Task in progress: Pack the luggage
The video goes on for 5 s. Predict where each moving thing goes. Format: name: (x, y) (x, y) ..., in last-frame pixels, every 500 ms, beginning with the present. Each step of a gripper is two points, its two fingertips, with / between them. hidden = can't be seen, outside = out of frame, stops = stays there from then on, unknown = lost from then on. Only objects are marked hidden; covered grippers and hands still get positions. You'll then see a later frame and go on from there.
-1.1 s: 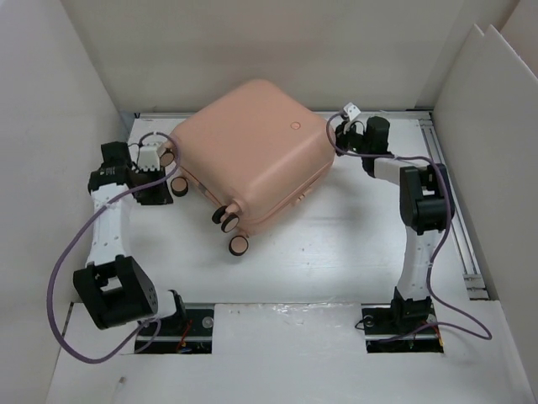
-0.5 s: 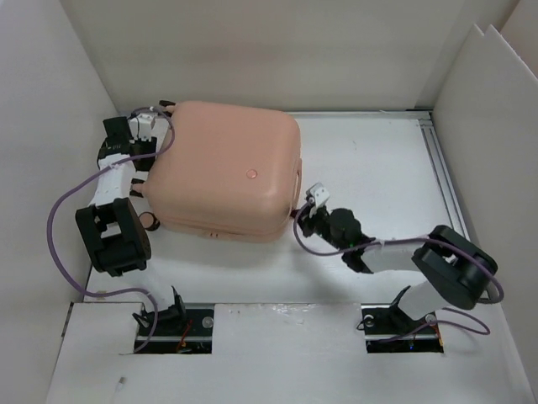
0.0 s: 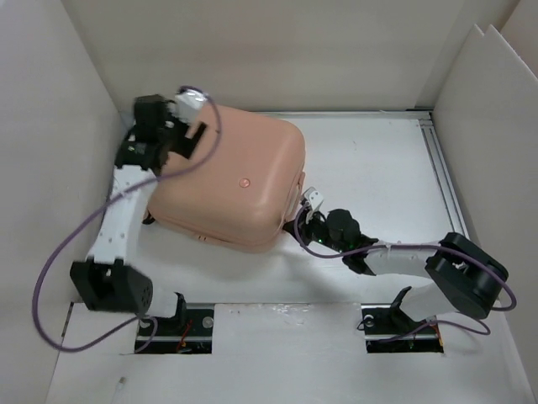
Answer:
pink hard-shell suitcase: (223, 176) (220, 175) (219, 174) (219, 172) (217, 170) (218, 170) (223, 170) (229, 168) (235, 165) (237, 163) (235, 160)
robot's left gripper: (162, 123)/(190, 141) (255, 182)/(268, 215) (263, 186)/(274, 218) (265, 183)/(276, 215) (265, 182)/(275, 214) (129, 178)/(146, 182) (129, 199)/(148, 202) (130, 162)/(151, 167) (137, 166)/(158, 172) (156, 162)/(169, 174) (226, 239)/(227, 262)
robot's right gripper: (281, 227)/(281, 227) (279, 229)/(279, 229) (301, 193)/(301, 193) (305, 161)/(305, 161) (296, 139)/(296, 139) (284, 138)/(284, 138) (292, 162)/(292, 162) (282, 229)/(282, 229) (293, 219)/(293, 219) (301, 209)/(301, 209) (297, 206)/(297, 206)

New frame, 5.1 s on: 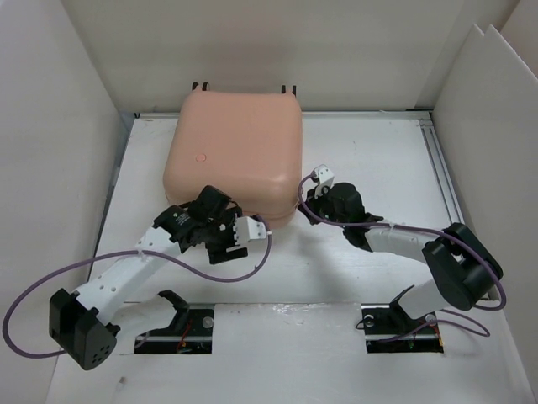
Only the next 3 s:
pink hard-shell suitcase: (235, 160) (235, 155) (237, 149) (239, 145) stops
robot's left gripper: (228, 231)/(230, 255) (231, 222)/(235, 247) (229, 214)/(230, 218) (232, 212)/(233, 214) (234, 209)/(240, 227) (197, 118)/(226, 135) (127, 164)/(157, 163)
robot's right gripper: (297, 206)/(297, 206) (298, 205)/(298, 205) (299, 200)/(299, 200) (305, 185)/(305, 185) (312, 183)/(326, 179) (366, 153)/(394, 151) (401, 146)/(436, 148)

